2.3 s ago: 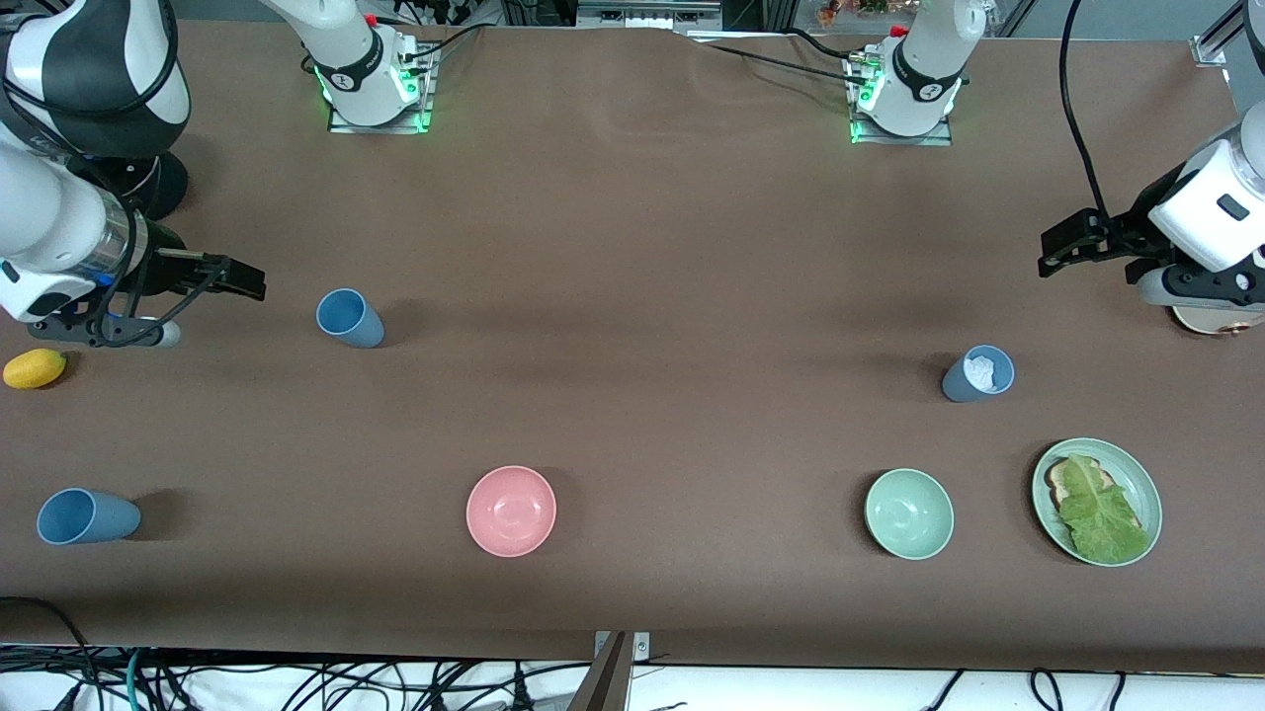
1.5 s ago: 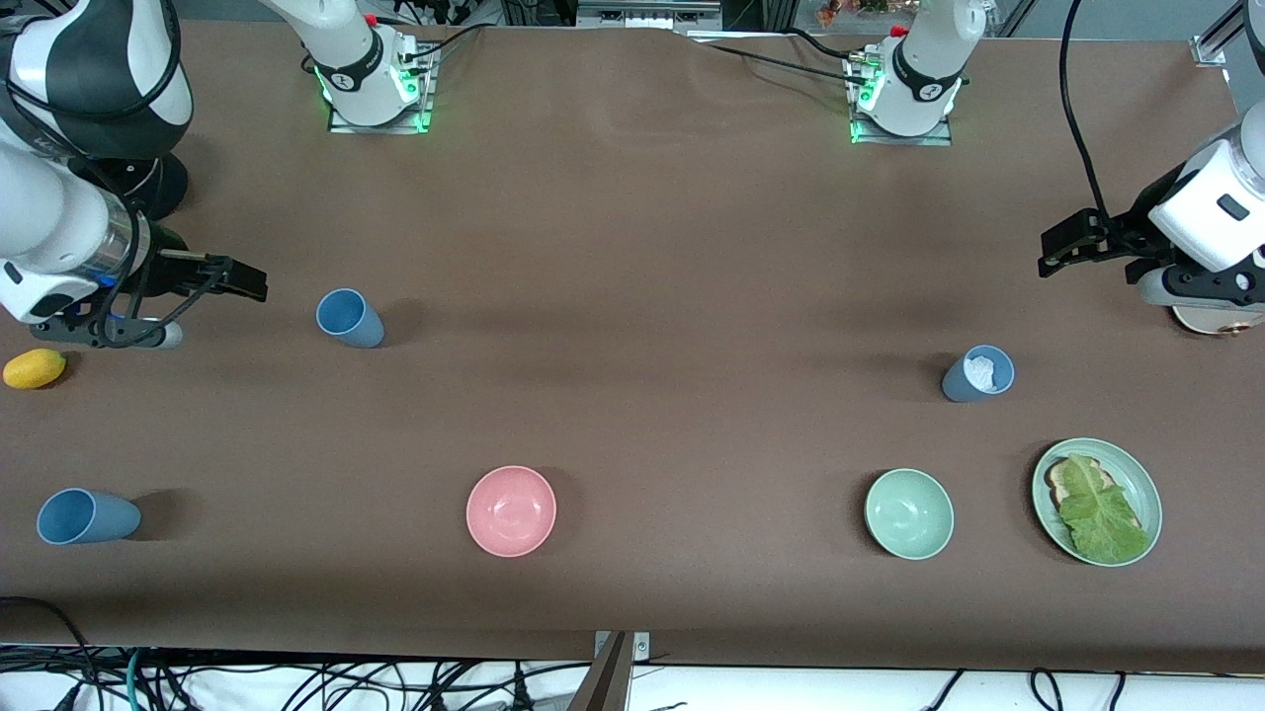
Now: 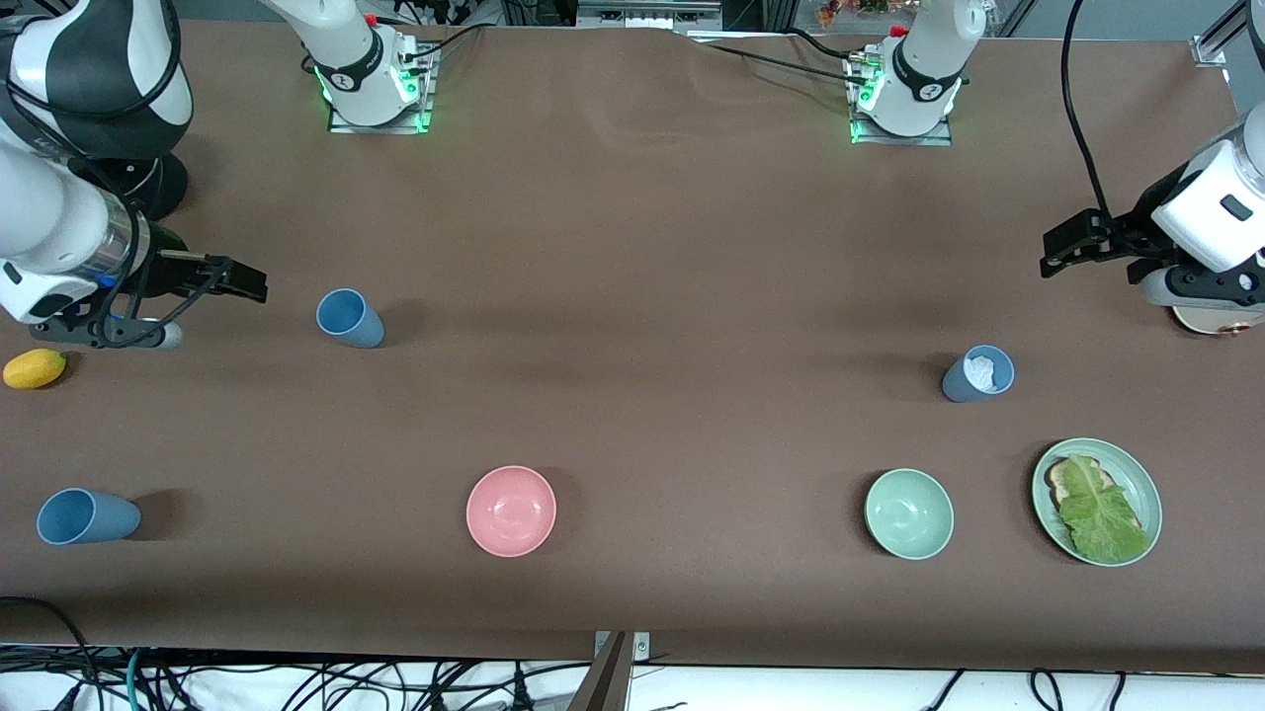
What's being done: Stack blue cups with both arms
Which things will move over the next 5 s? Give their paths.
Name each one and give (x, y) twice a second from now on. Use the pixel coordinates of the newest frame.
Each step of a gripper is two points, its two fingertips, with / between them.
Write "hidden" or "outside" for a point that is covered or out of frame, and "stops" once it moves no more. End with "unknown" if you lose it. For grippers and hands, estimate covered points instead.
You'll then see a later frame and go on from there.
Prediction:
blue cup with white contents: (978, 373) (978, 373) (978, 373) (978, 373) (978, 374) (978, 375) (977, 377) (889, 371) (782, 353) (680, 346) (656, 332)
robot's left gripper: (1047, 268)/(1126, 274) (1047, 268)/(1127, 274) (1054, 263)/(1130, 266) (1017, 318)/(1081, 317) (1005, 349)/(1061, 350) (986, 369)/(1024, 371) (1005, 378)/(1005, 378) (971, 388)/(972, 388) (801, 347)/(802, 347) (702, 339)/(703, 338) (677, 328)/(678, 328)
robot's right gripper: (190, 290)/(260, 295) (191, 290)/(261, 295) (192, 290)/(261, 295) (193, 290)/(263, 295) (201, 295)/(270, 300) (191, 295)/(260, 301) (169, 282)/(240, 287) (142, 257)/(216, 264) (126, 248)/(201, 255) (132, 248)/(206, 255) (165, 292)/(230, 297)

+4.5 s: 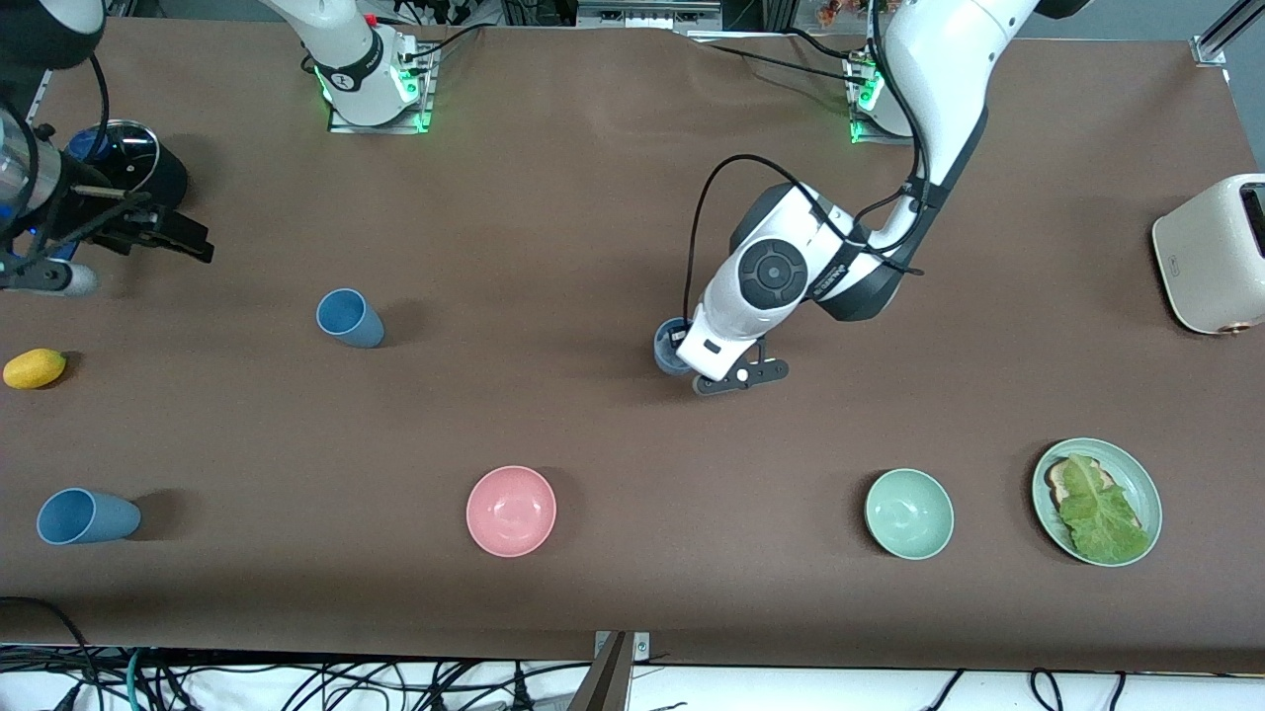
blue cup with white contents: (678, 346) (656, 332) stops
empty blue cup: (350, 318) (350, 318) (350, 318) (350, 318) (350, 318) (350, 318) (350, 315) (346, 312) (346, 320) (362, 320) (451, 315)
robot's left gripper: (701, 339)/(702, 339) (677, 328)/(677, 328) (662, 330)/(693, 325) (760, 329)/(823, 317) (953, 323)/(1022, 317) (1078, 310)/(1155, 306) (1078, 277)/(1155, 272) (1073, 271)/(1150, 267) stops
robot's right gripper: (132, 248)/(207, 255) (166, 293)/(231, 298) (206, 289)/(263, 295) (240, 285)/(293, 291) (261, 285)/(311, 295) (284, 289)/(332, 297) (293, 294)/(332, 301) (314, 303)/(319, 304) (317, 314)/(321, 314) (327, 316)/(331, 317) (420, 308)/(423, 309)

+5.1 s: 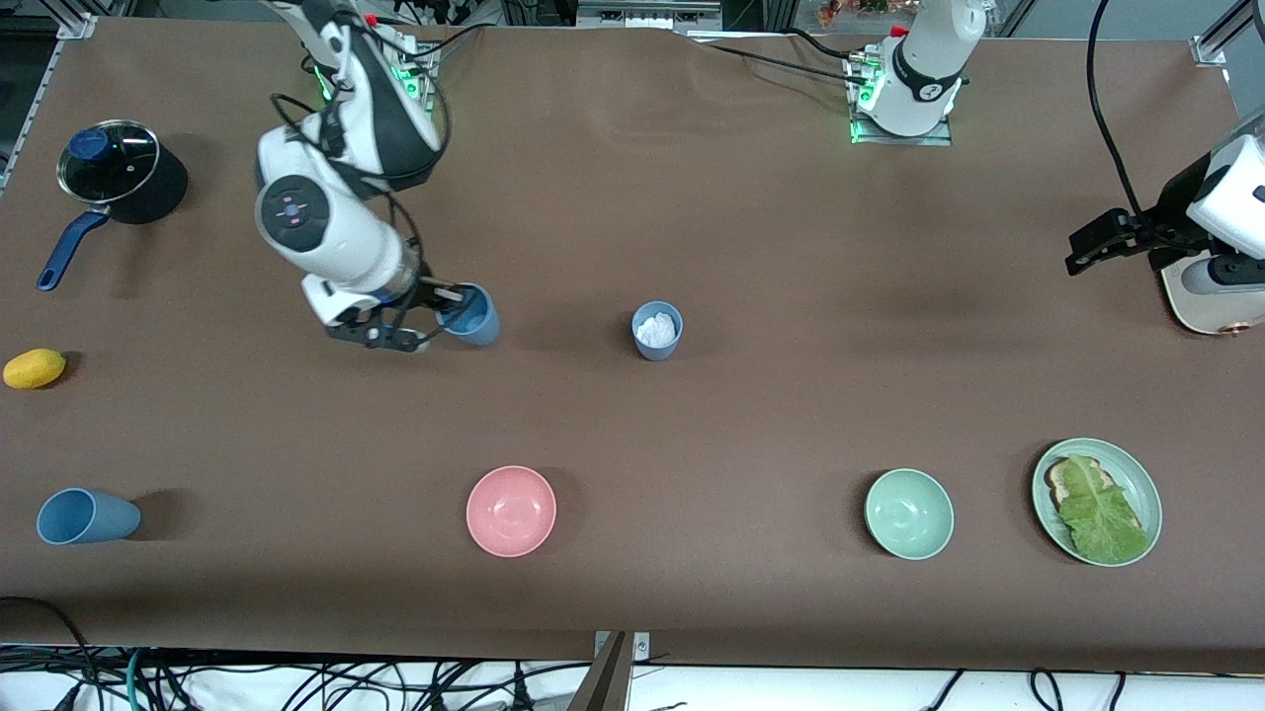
empty blue cup: (467, 314) (570, 315) (615, 302) (636, 297) (651, 299) (653, 302) (655, 309) stops
robot's right gripper: (438, 307)/(442, 308) (547, 306)/(550, 307) (588, 291)/(591, 292) (615, 284)/(618, 285) (624, 288)/(627, 289) (627, 290)/(631, 291) (620, 296)/(646, 304) (559, 311)/(616, 325) (443, 336)/(504, 348) (348, 360)/(411, 370) (208, 337)/(271, 350)

